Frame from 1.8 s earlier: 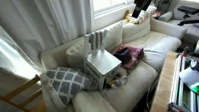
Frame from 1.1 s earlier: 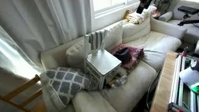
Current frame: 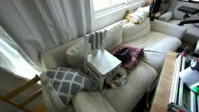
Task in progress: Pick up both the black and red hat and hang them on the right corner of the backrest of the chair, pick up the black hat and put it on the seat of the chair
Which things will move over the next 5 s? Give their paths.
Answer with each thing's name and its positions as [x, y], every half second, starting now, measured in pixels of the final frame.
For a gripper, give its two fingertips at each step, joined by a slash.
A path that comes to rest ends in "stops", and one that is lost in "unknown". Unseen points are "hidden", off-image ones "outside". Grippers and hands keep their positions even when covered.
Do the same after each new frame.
gripper: [149, 18]/[151, 21] [149, 18]/[151, 22] [137, 33]/[139, 38] [127, 41]/[128, 46] [124, 44]/[125, 49] [126, 47]/[126, 51] [124, 51]/[124, 55] [122, 53]/[122, 56] [121, 55]/[121, 55] [122, 51]/[122, 51] [123, 48]/[123, 49]

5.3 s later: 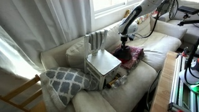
black hat: [123, 53] [123, 56] [123, 56] [123, 56] [123, 53] [124, 49] [121, 42] [118, 35] [114, 31] [111, 33] [110, 35]
red hat: [122, 57] hidden hidden hidden hidden [123, 51] [119, 43] [116, 36] [112, 32] [108, 34] [108, 36]
gripper: [123, 50]/[123, 51] [123, 55]/[122, 57] [122, 56]/[121, 58] [121, 57]/[121, 58] [122, 54]/[122, 55] [125, 47]/[125, 47] [124, 40]/[124, 40] [118, 30]/[118, 30] [116, 26]/[116, 26] [112, 30]/[112, 30] [112, 33]/[112, 32]

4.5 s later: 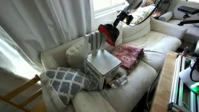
gripper: [112, 30]/[112, 30] [112, 33]/[112, 32] [115, 32]/[114, 30] [114, 30]/[113, 28] [113, 26]/[112, 25] [111, 28]/[109, 26] [109, 29]/[108, 27] [108, 29]/[107, 28] [107, 29]/[106, 28] [107, 29]/[107, 29] [110, 26]/[110, 26]

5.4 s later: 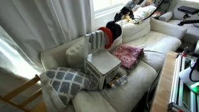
black hat: [114, 31] [120, 36] [124, 43] [125, 49] [122, 49] [121, 52] [119, 55] [115, 60] [112, 60] [109, 56] [106, 55]
gripper: [113, 24]/[113, 24] [117, 26]/[117, 26] [123, 36]/[123, 36] [125, 38]/[124, 38] [121, 39]/[121, 39] [118, 47]/[118, 47] [112, 54]/[112, 54] [107, 63]/[107, 63] [104, 64]/[104, 65] [102, 55]/[102, 55] [102, 61]/[102, 61]

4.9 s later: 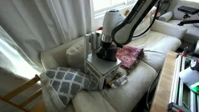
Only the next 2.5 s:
black hat: [107, 54] [105, 59] stops
gripper: [103, 58]/[103, 59] [100, 64]/[100, 65] [99, 63]/[99, 68] [105, 53]/[104, 57] [119, 34]/[118, 33] [124, 21]/[124, 20]

